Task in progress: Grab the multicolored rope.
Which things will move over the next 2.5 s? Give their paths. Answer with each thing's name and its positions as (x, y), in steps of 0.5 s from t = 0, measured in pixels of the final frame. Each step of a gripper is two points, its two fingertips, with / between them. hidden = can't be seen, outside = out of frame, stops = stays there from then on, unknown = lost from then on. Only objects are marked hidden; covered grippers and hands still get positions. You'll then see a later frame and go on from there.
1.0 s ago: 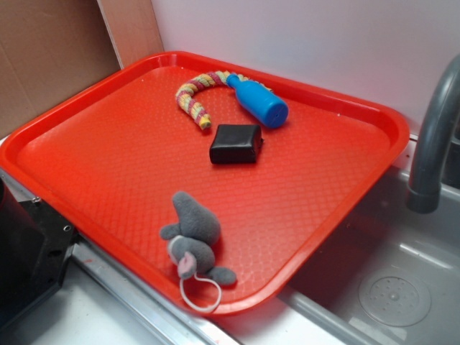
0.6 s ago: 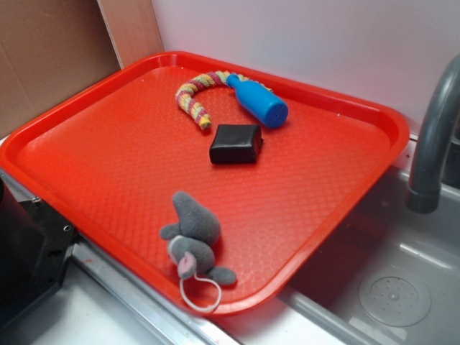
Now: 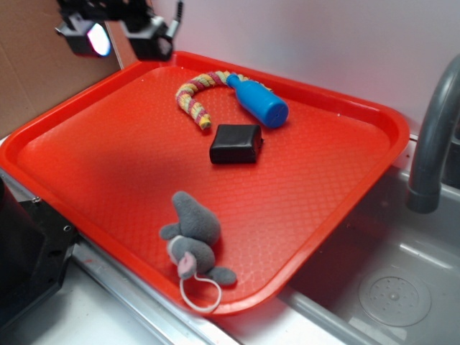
multicolored rope: (206, 89) (206, 89) (206, 89) (207, 89) (203, 92) (198, 96)
robot's right gripper: (103, 53)/(153, 56) (146, 94)/(194, 98) (156, 103)/(204, 106) (168, 112)/(214, 113) (187, 112)/(232, 112) (180, 124)/(206, 123)

